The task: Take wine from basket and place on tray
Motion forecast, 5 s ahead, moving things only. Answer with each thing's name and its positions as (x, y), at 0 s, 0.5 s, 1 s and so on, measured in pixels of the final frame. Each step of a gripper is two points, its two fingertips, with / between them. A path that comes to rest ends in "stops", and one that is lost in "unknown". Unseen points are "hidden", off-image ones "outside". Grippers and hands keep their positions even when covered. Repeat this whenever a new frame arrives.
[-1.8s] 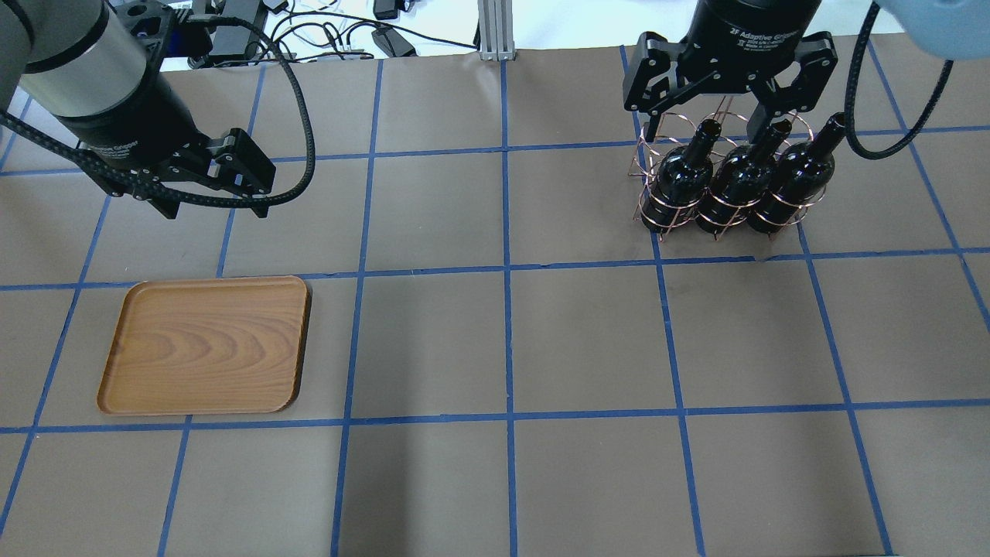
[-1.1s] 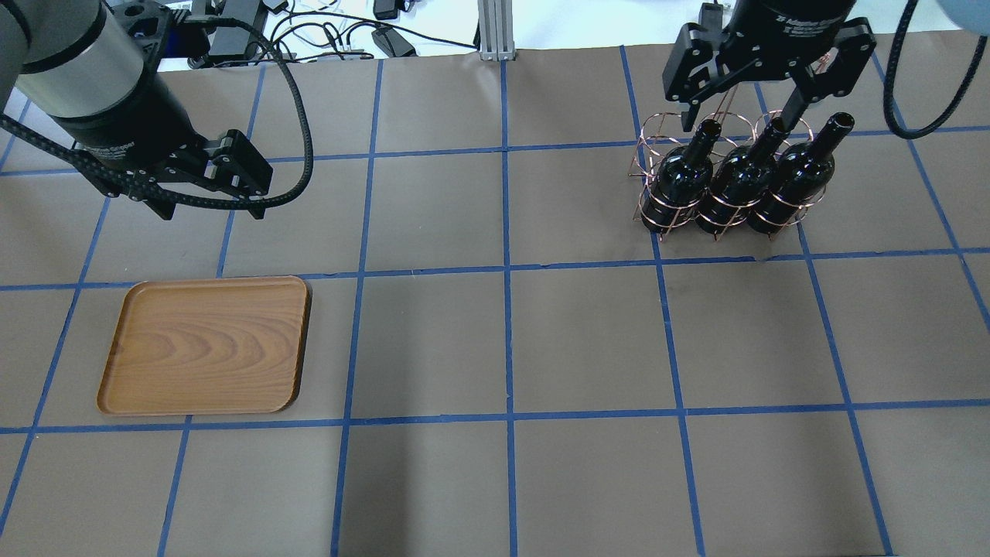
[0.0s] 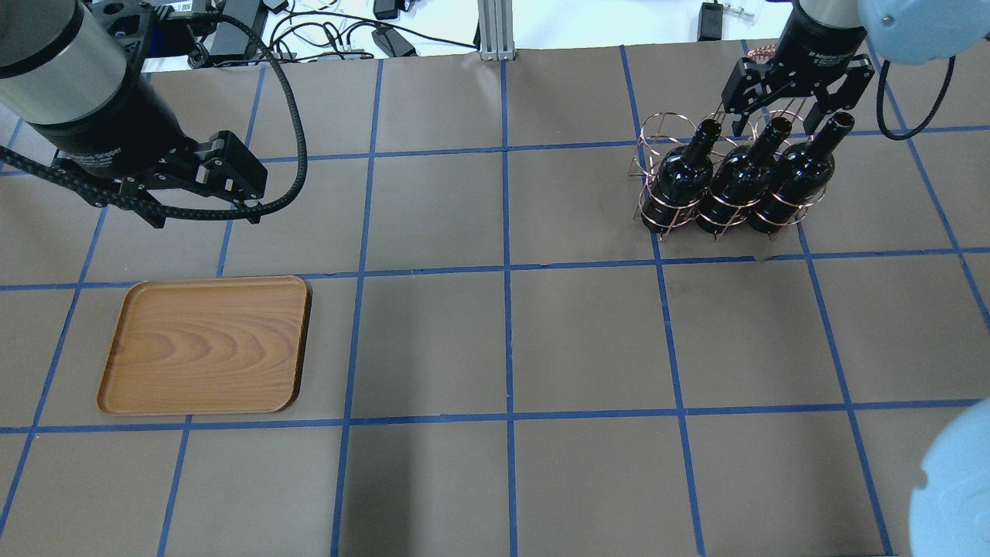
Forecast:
dark wine bottle: (741, 181) (741, 181) (743, 174) (768, 139) (743, 202) (606, 252) (476, 278) (391, 279) stops
robot's left gripper: (167, 220)/(254, 216) (170, 230)/(257, 226) (174, 232)/(260, 228) (174, 233)/(259, 228) (168, 238)/(254, 234) (142, 238)/(229, 233) (106, 235)/(195, 224) (80, 235)/(170, 226) (67, 238)/(156, 230) (68, 238)/(157, 230) (103, 233)/(189, 226)
robot's right gripper: (740, 128)/(806, 127) (739, 145)/(795, 144) (757, 141)/(781, 141) (787, 98)/(815, 97) (773, 143)/(805, 141) (607, 226)/(636, 228) (433, 245)/(456, 254) (371, 244)/(390, 258) (361, 244)/(389, 263) (364, 213)/(424, 247) (491, 166)/(569, 177)

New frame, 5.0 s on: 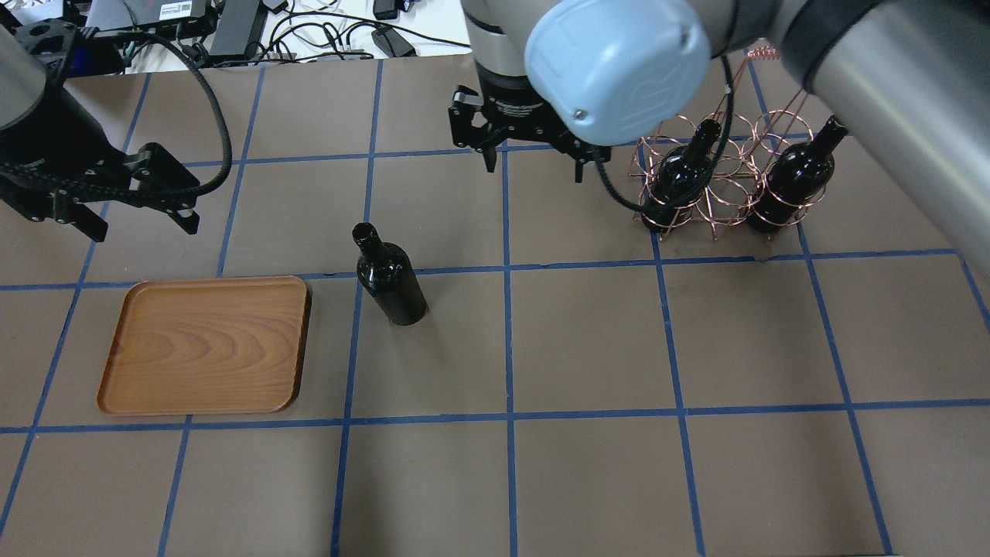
robot's left gripper: (107, 233)/(193, 226) (218, 223)/(299, 224) (302, 225)/(376, 230) (329, 240)/(396, 245) (343, 247)/(395, 251) (350, 244)/(390, 248) (354, 236)/(393, 239) (362, 242)/(383, 244) (371, 245)/(373, 245) (346, 237)/(390, 242) (338, 244)/(402, 251)
robot's right gripper: (496, 164)/(575, 174) (618, 116)/(709, 109) (663, 143)/(755, 134) (664, 151)/(754, 142) (668, 154)/(760, 144) (666, 153)/(759, 143) (667, 124)/(760, 114) stops

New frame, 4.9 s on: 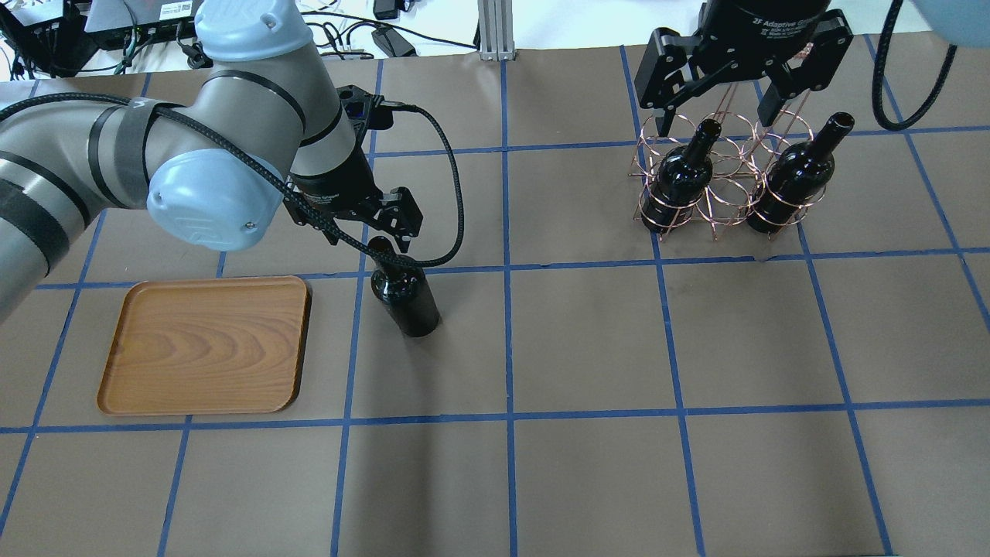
dark wine bottle: (405, 292) (405, 292) (405, 292) (405, 292) (403, 291) (363, 272) (264, 260) (189, 285) (166, 309) (159, 320) (161, 325)
robot's left gripper: (338, 239)/(401, 246) (348, 253)/(410, 258) (361, 258)/(405, 261) (363, 262)/(402, 264) (372, 263)/(395, 265) (333, 236)/(357, 238) (210, 207)/(235, 213) (130, 250)/(152, 257) (99, 279)/(119, 285) (100, 284)/(121, 289) (80, 276)/(126, 289)

